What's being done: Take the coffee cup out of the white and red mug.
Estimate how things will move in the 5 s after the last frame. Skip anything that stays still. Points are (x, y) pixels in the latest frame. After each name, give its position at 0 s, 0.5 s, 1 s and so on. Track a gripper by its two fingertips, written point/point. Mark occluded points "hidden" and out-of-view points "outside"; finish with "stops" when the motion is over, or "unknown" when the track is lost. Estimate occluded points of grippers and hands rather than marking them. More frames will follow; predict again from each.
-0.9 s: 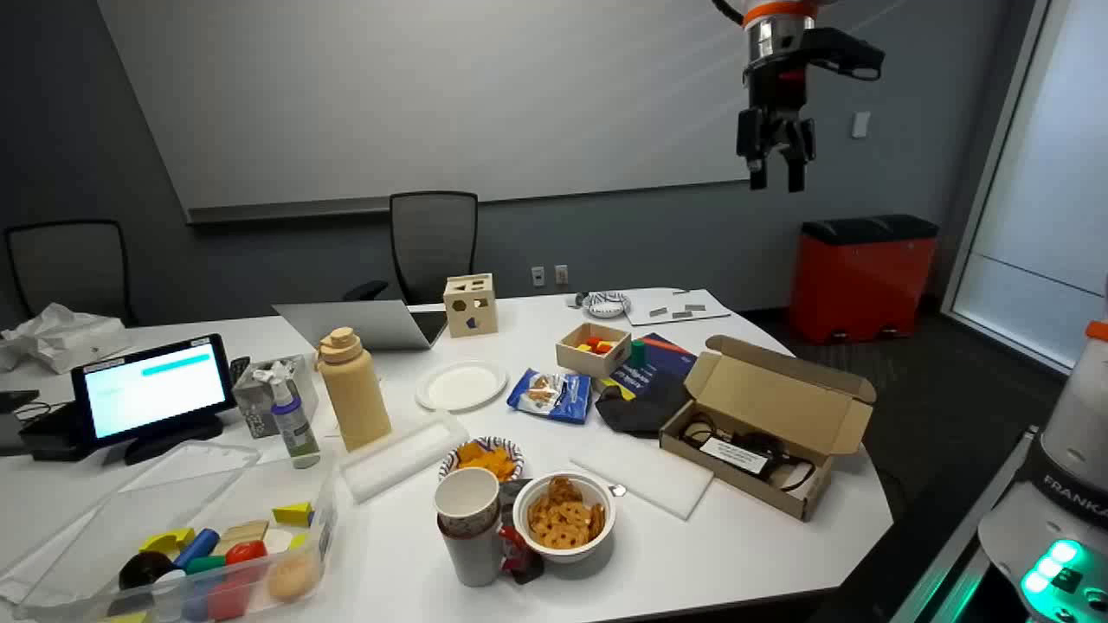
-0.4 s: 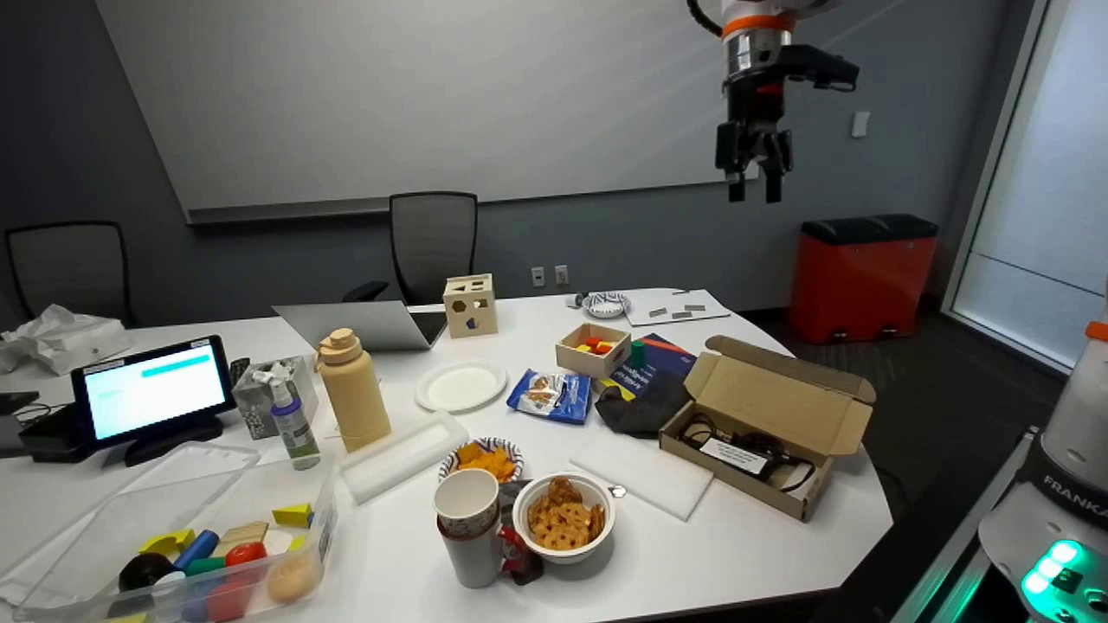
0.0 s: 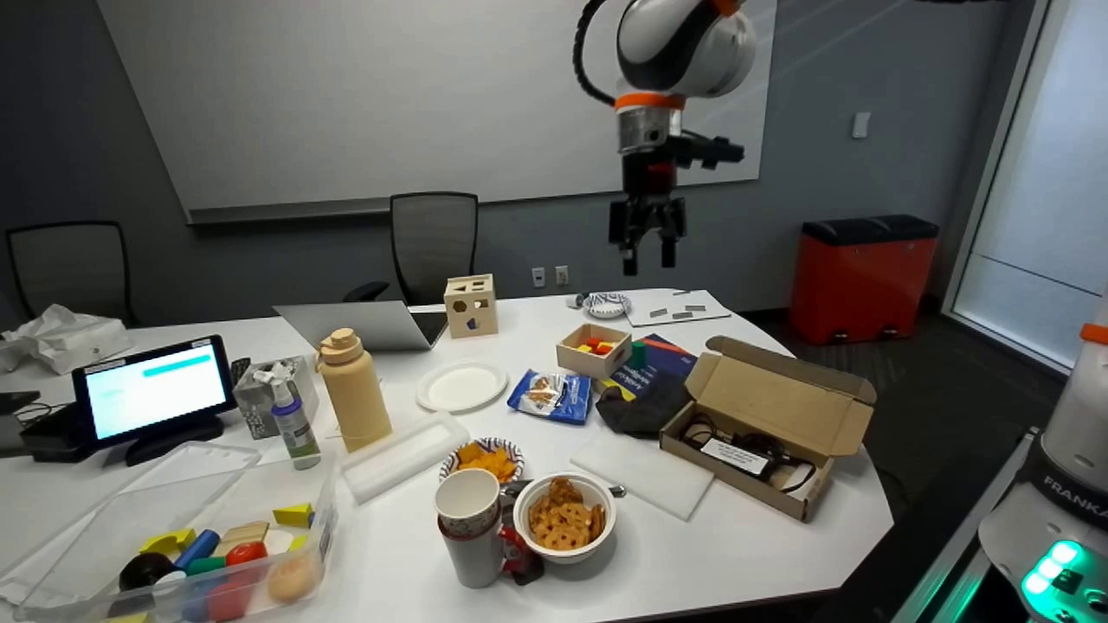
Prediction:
patterned paper coffee cup: (471, 517) (471, 517) (471, 517) (471, 517) (471, 517) (468, 516) (463, 514) (458, 513) (448, 472) (474, 372) (503, 370)
gripper: (669, 266)/(634, 275) (568, 362)/(532, 386) (541, 405)/(507, 433) (529, 437)/(494, 469) (517, 462)/(483, 499) (505, 456)/(475, 490) (491, 475)/(481, 487) (476, 482)/(475, 483) (465, 445)/(464, 447) (491, 349)/(489, 350) (522, 349)/(521, 349)

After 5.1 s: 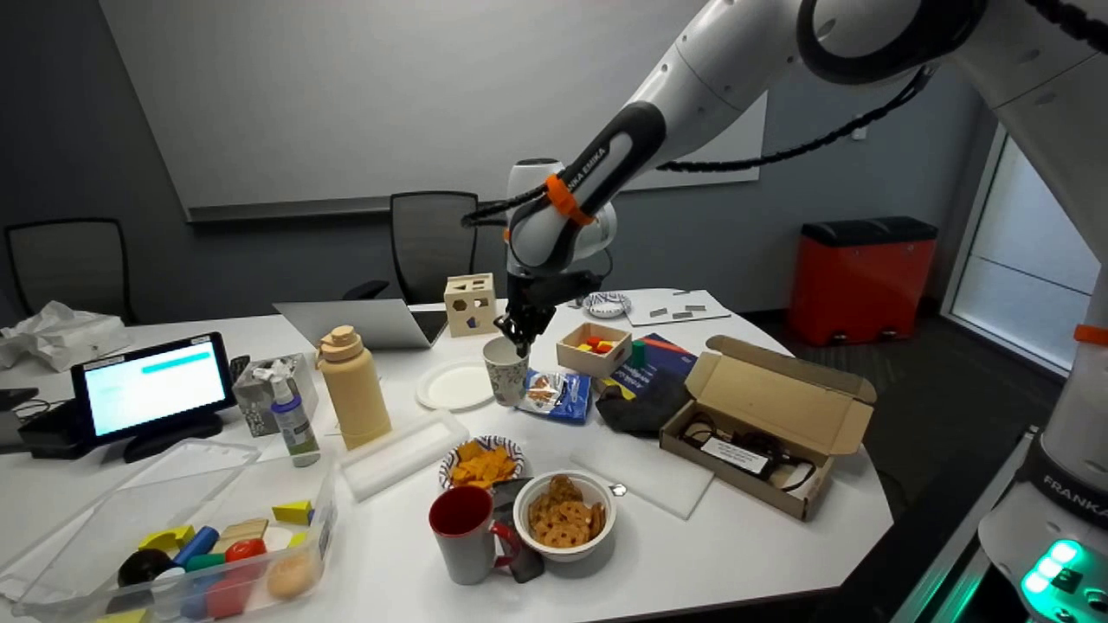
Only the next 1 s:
patterned paper coffee cup: (507, 370) (515, 388) (520, 399)
gripper: (524, 354)/(523, 354) (535, 371)/(534, 372) (540, 379)/(528, 383)

